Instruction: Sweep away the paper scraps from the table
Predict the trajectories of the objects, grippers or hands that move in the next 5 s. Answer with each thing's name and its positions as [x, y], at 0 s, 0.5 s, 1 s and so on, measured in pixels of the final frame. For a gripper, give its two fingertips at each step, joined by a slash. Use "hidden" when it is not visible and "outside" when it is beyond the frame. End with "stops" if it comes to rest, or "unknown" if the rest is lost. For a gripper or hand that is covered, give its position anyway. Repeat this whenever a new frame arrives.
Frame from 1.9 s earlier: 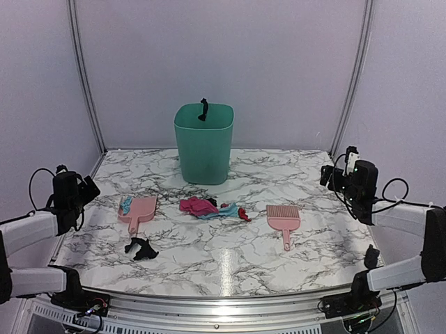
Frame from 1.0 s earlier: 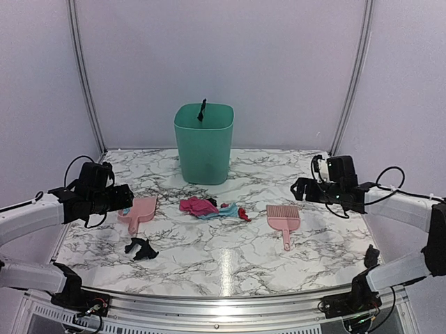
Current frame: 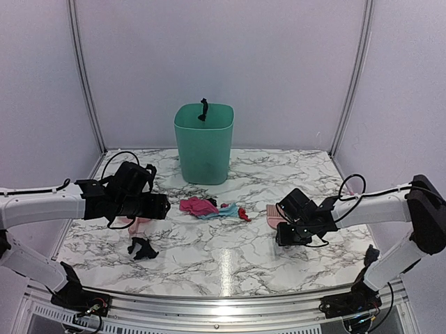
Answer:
pink hand brush: [284, 221] [276, 221] [271, 209] [262, 192] [252, 177] [248, 171] [244, 156] [237, 111] [232, 103] stops
long twisted black paper scrap: [143, 249] [171, 246] [194, 249] [208, 252] [209, 253] [209, 253] [210, 253] [210, 253] [210, 253] [210, 253] [220, 263]
robot's left gripper: [149, 205]/[169, 206] [151, 203]/[172, 205] [167, 196]/[186, 198] [198, 188]/[215, 189] [230, 183]/[243, 181] [243, 178]/[243, 178] [240, 165]/[241, 165] [233, 120]/[233, 120] [230, 110]/[230, 109] [227, 115]/[228, 114] [227, 115]/[228, 114]
robot's right gripper: [276, 240]/[288, 240] [279, 238]/[281, 238] [280, 234]/[282, 233] [273, 215]/[275, 215] [263, 202]/[264, 201] [259, 199]/[261, 198] [258, 182]/[275, 178] [260, 141]/[260, 145] [255, 116]/[253, 120] [252, 117]/[252, 120] [250, 121]/[250, 123]

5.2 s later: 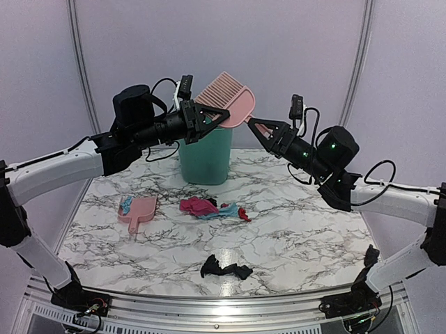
pink hand brush: [230, 103] [229, 106] [237, 137] [247, 176] [236, 241] [232, 249] [230, 215] [215, 189] [213, 200] [216, 208] [220, 181]
large magenta paper scrap: [198, 206] [198, 206] [198, 206] [198, 206] [198, 206] [198, 206] [198, 206] [198, 206] [195, 211] [196, 232] [198, 237]
long light blue paper scrap: [221, 212] [221, 212] [221, 212] [221, 212] [221, 212] [221, 212] [221, 212] [221, 212] [221, 217] [225, 234] [227, 240]
long twisted black paper scrap: [225, 269] [226, 270] [230, 274] [231, 276] [231, 276] [231, 259] [232, 225] [233, 225] [235, 227] [255, 250] [259, 253]
crumpled black paper wad: hidden hidden hidden hidden hidden hidden [214, 217] [200, 190] [200, 202] [201, 211] [204, 183]
robot's left gripper: [227, 115]/[228, 114] [226, 119]/[227, 118] [197, 153]/[207, 145] [153, 180]/[171, 178] [121, 191]/[142, 190] [114, 204]/[136, 204] [117, 214]/[138, 213] [117, 231]/[139, 230] [120, 236]/[140, 236] [124, 234]/[141, 234] [124, 229]/[137, 229]
robot's right gripper: [250, 121]/[250, 123] [250, 122]/[250, 122] [260, 139]/[261, 139] [262, 177]/[263, 176] [249, 245]/[249, 245] [248, 253]/[248, 252] [238, 215]/[239, 214] [225, 187]/[226, 186] [221, 199]/[221, 199] [228, 211]/[229, 211] [233, 180]/[234, 180]

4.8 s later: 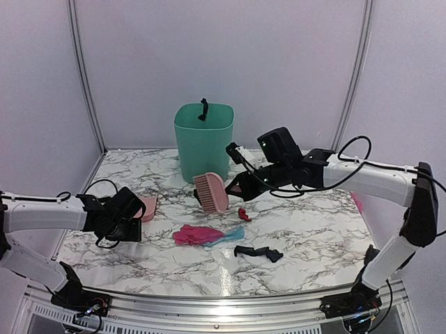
pink hand brush: [214, 193] [227, 166] [227, 112] [219, 94] [210, 103] [210, 89] [212, 83] [210, 90] [208, 98] [251, 100] hidden
pink dustpan: [137, 212] [142, 208] [146, 207] [148, 206] [149, 205] [150, 205] [150, 205] [150, 204] [149, 202] [155, 198] [165, 194]
large magenta paper scrap: [197, 235] [200, 240] [204, 245] stops
long light blue paper scrap: [226, 237] [228, 243] [232, 253] [233, 258] stops
small light blue paper scrap: hidden [139, 196] [139, 195] [139, 193] [139, 193] [141, 194] [141, 193] [140, 192] [139, 190] [145, 187] [154, 184]
long twisted black paper scrap: [259, 253] [260, 254] [277, 264] [305, 272] hidden hidden hidden hidden hidden hidden hidden
crumpled black paper wad: [199, 196] [211, 167] [220, 128] hidden hidden hidden hidden hidden hidden hidden hidden
robot's left gripper: [123, 232]/[139, 232] [131, 228]/[136, 228] [134, 225]/[139, 225] [136, 225]/[141, 225] [135, 225]/[141, 226] [137, 226]/[142, 227] [137, 226]/[142, 226] [136, 224]/[141, 224] [135, 222]/[141, 223] [136, 224]/[142, 224] [147, 216]/[152, 217]
robot's right gripper: [227, 190]/[228, 190] [242, 166]/[243, 166] [246, 101]/[247, 101] [225, 101]/[226, 101] [222, 108]/[222, 107] [219, 104]/[220, 104] [220, 95]/[221, 95] [218, 107]/[219, 107] [218, 110]/[219, 110] [238, 75]/[238, 74] [321, 130]/[322, 130]

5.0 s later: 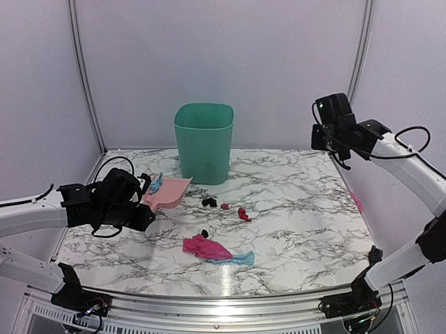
pink hand brush: hidden [346, 202] [367, 223] [377, 236] [377, 243] [349, 232] [307, 218] [251, 208] [252, 199] [256, 190] [264, 198]
pink dustpan: [166, 194] [176, 203] [182, 208] [186, 211] [186, 213] [180, 210] [173, 210] [167, 221] [168, 223] [169, 223] [167, 220]
small light blue paper scrap: [155, 184] [167, 193] [175, 198] [178, 201] [179, 203] [172, 201] [163, 202] [157, 212] [160, 211] [163, 210] [176, 209]
red paper scrap: [244, 214] [244, 214] [244, 214] [244, 214] [244, 214] [244, 214] [244, 214] [226, 215] [218, 216] [211, 217] [209, 218]
thick black paper scrap: [375, 259] [375, 259] [375, 259] [373, 259] [367, 257] [351, 245] [317, 228] [254, 217] [250, 217] [251, 218] [263, 212]
robot's left gripper: [148, 216]/[153, 217] [156, 224]/[161, 226] [160, 229]/[165, 232] [164, 234]/[169, 237] [163, 235]/[168, 238] [161, 234]/[166, 236] [152, 233]/[157, 235] [143, 242]/[148, 244] [141, 240]/[146, 243] [141, 239]/[146, 243] [142, 231]/[147, 234]
robot's right gripper: [324, 136]/[325, 137] [342, 193]/[343, 193] [366, 213]/[367, 214] [398, 218]/[399, 219] [377, 235]/[378, 236] [348, 227]/[349, 227] [303, 210]/[304, 210] [251, 204]/[252, 205] [240, 199]/[241, 199] [258, 186]/[259, 186] [271, 199]/[272, 199]

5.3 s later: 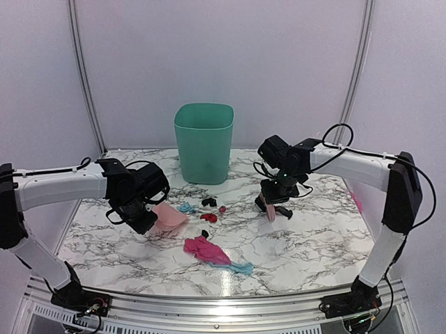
pink hand brush: [270, 206] [238, 196] [216, 199] [211, 201] [205, 201] [194, 202] [191, 181] [191, 157] [195, 134] [209, 111] [220, 98]
pink dustpan: [164, 217] [171, 218] [180, 219] [185, 218] [185, 218] [185, 213] [181, 197] [186, 175] [193, 151] [206, 131] [213, 118]
small light blue paper scrap: [186, 208] [186, 207] [185, 207] [181, 207] [177, 208] [170, 206] [166, 192] [166, 171] [175, 147] [188, 125] [197, 113]
tiny pink paper scrap: [222, 209] [222, 209] hidden hidden hidden [189, 218] [189, 201] [185, 177] [189, 153] [202, 129] [212, 114]
thick black paper scrap: [272, 207] [238, 199] [214, 202] [209, 203] [201, 204] [185, 203] [176, 186] [175, 161] [180, 137] [193, 114] [201, 101]
small black paper scrap: [210, 202] [210, 202] [196, 206] [192, 208] [186, 212] [178, 212] [175, 197] [175, 173] [181, 148] [195, 126] [204, 113]
robot's left gripper: [141, 224]/[145, 228] [147, 226]/[152, 229] [155, 227]/[159, 231] [160, 226]/[164, 229] [160, 225]/[164, 228] [161, 223]/[165, 226] [154, 209]/[158, 213] [160, 188]/[165, 191] [167, 165]/[172, 169] [183, 144]/[188, 147] [194, 128]/[199, 130]
robot's right gripper: [270, 202]/[271, 202] [239, 195]/[240, 195] [220, 198]/[221, 198] [216, 200]/[217, 200] [209, 198]/[210, 197] [199, 202]/[200, 201] [199, 180]/[200, 180] [201, 158]/[202, 158] [205, 135]/[206, 135] [219, 114]/[220, 114] [229, 98]/[230, 98]

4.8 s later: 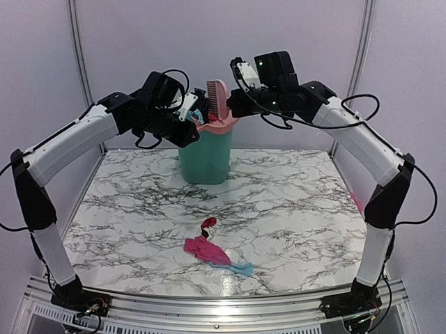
pink hand brush: [220, 100] [220, 94] [220, 91] [220, 86] [223, 74] [225, 63] [227, 49] [231, 36] [251, 45] [233, 115] [217, 223]
pink dustpan: [214, 121] [212, 115] [212, 112] [212, 112] [211, 108] [210, 98] [208, 85] [205, 71] [183, 67] [149, 98] [134, 124]
tiny pink paper scrap: [213, 117] [212, 112] [211, 109] [210, 110] hidden hidden hidden hidden [167, 80] [136, 110] [121, 135]
small black paper scrap: [205, 115] [204, 110] [203, 108] [203, 109] hidden hidden hidden [183, 125] stops
robot's left gripper: [191, 134]/[196, 137] [196, 126]/[201, 127] [195, 126]/[200, 126] [203, 125]/[207, 123] [204, 123]/[207, 120] [204, 122]/[206, 119] [204, 115]/[206, 111] [196, 93]/[199, 89] [171, 92]/[174, 89] [131, 128]/[136, 127] [117, 156]/[122, 156]
robot's right gripper: [229, 104]/[230, 104] [227, 96]/[228, 96] [227, 95]/[228, 95] [226, 91]/[227, 91] [229, 78]/[230, 78] [227, 76]/[228, 77] [229, 73]/[230, 74] [242, 44]/[243, 45] [266, 53]/[267, 53] [253, 112]/[254, 112] [228, 223]/[228, 223]

